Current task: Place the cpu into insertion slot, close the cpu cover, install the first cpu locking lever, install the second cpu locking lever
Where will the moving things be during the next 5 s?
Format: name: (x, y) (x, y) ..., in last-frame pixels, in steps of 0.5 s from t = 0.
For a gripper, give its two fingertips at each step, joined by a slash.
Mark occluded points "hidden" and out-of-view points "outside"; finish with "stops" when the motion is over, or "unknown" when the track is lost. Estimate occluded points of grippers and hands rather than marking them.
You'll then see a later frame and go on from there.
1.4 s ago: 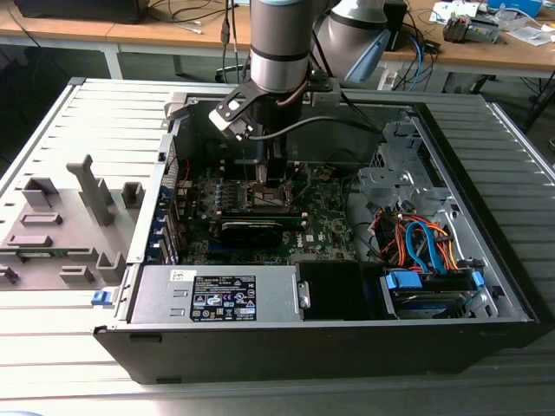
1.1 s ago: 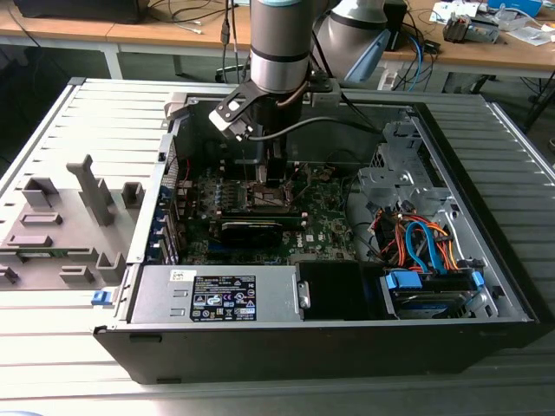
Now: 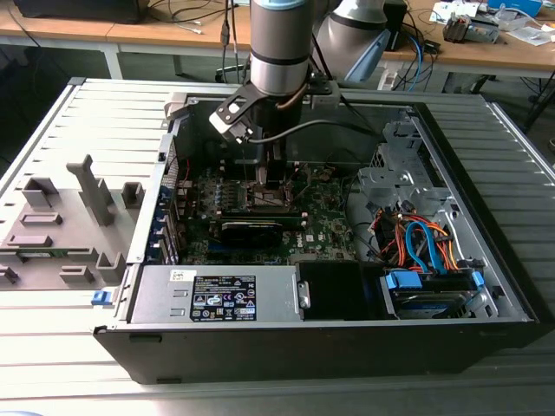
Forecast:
silver square CPU chip: (270, 177) (269, 178) (269, 180) (269, 182) (269, 185) (269, 187) (268, 189) (267, 190) stops
gripper: (272, 189)/(271, 171) (272, 190)/(271, 172) (272, 192)/(271, 175) (273, 193)/(271, 176) (272, 196)/(270, 179) (272, 199)/(270, 182) (272, 200)/(270, 184) (271, 202)/(269, 185) stops

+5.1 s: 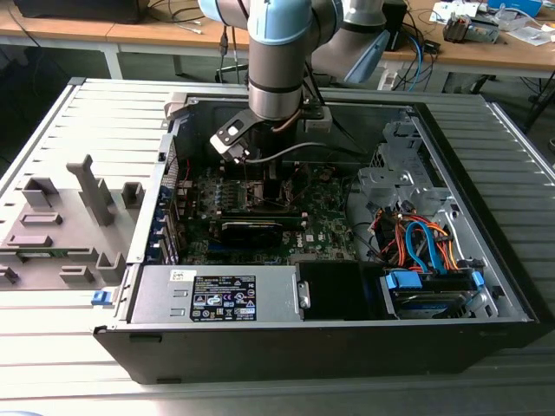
gripper: (270, 205)/(269, 188) (270, 206)/(269, 189) (270, 206)/(269, 189) (270, 206)/(269, 188) (270, 207)/(269, 187) (270, 206)/(269, 187) (270, 205)/(269, 186) (270, 203)/(269, 184) (270, 198)/(269, 178) (270, 195)/(269, 181) (270, 186)/(270, 186)

